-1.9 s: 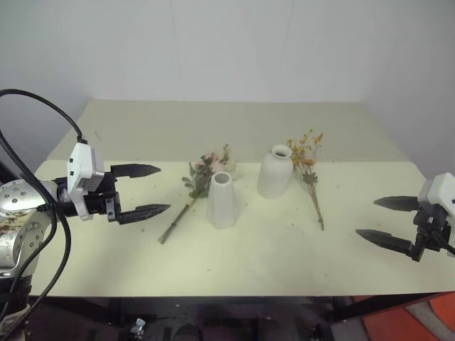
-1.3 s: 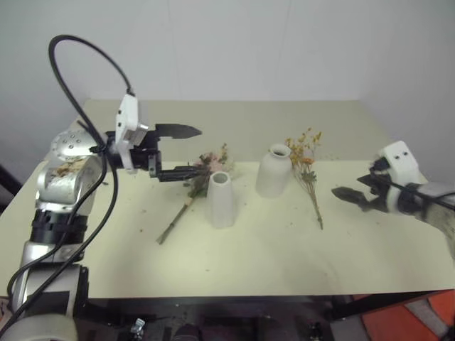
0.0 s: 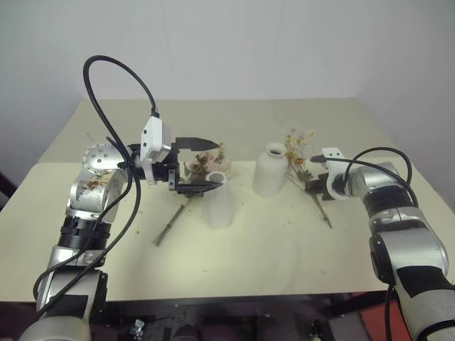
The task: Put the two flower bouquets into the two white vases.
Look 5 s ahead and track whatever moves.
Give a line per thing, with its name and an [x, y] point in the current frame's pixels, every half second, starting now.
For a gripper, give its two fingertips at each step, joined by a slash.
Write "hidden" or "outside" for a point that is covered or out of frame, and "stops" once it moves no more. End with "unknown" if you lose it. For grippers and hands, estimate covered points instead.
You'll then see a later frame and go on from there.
yellow flower bouquet: [304, 170] [313, 116] [325, 48] [320, 40] [308, 58] [300, 84] [295, 106] [293, 114] [298, 114] stops
left gripper: [220, 146]/[223, 184] [216, 145]/[220, 182] [211, 143]/[216, 180] [206, 143]/[212, 180] [201, 145]/[208, 182] [199, 145]/[205, 183] [198, 142]/[203, 182] [163, 146]/[181, 177] [143, 173]/[168, 196] [155, 196]/[174, 213] [173, 190]/[189, 205]
right gripper: [313, 181]/[305, 188] [313, 136]/[307, 138] [315, 76]/[310, 76] [306, 74]/[301, 74] [294, 100]/[288, 99] [291, 119]/[277, 120] [292, 131]/[268, 139] [314, 159]/[290, 177] [311, 179]/[295, 204] [299, 182]/[287, 211] [304, 182]/[288, 209]

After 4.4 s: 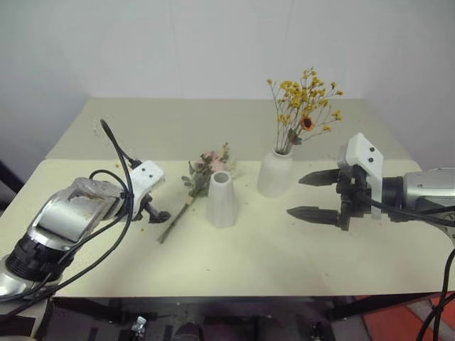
pink rose bouquet: [200, 183] [200, 183] [202, 182] [204, 178] [180, 130] [172, 64] [195, 41] [215, 50] [220, 56] [226, 63] [233, 71]
left gripper: [151, 198]/[171, 215] [171, 189]/[188, 205] [181, 193]/[193, 205] [186, 192]/[193, 199] [169, 157]/[174, 161] [176, 91]/[181, 95] [207, 72]/[211, 75] [226, 89]/[229, 92] [230, 99]/[233, 102] [233, 115]/[236, 119] [236, 131]/[240, 135]
right gripper: [298, 182]/[287, 211] [304, 183]/[288, 210] [307, 181]/[290, 207] [309, 180]/[291, 205] [314, 173]/[295, 200] [311, 172]/[291, 200] stops

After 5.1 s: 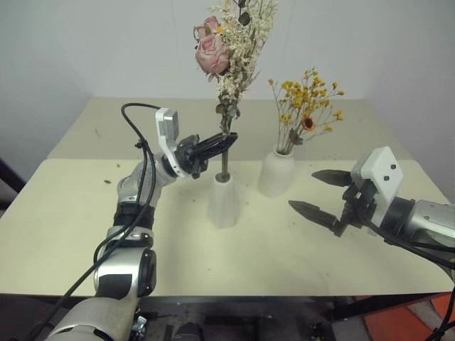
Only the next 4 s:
pink rose bouquet: [231, 72] [229, 81] [226, 90] [226, 98] [236, 109] [240, 120] [240, 126] [237, 125] [235, 125]
left gripper: [234, 133]/[237, 136] [229, 140]/[234, 150] [223, 147]/[230, 163] [218, 152]/[223, 177] [213, 163]/[214, 191] [182, 164]/[185, 195] [150, 158]/[156, 192] [142, 142]/[153, 178] [136, 130]/[151, 166]
right gripper: [311, 175]/[289, 202] [313, 177]/[290, 204] [315, 179]/[292, 206] [316, 179]/[293, 205] [318, 180]/[295, 206] [340, 174]/[316, 202] [373, 172]/[347, 201] [392, 170]/[361, 199] [407, 169]/[373, 198]

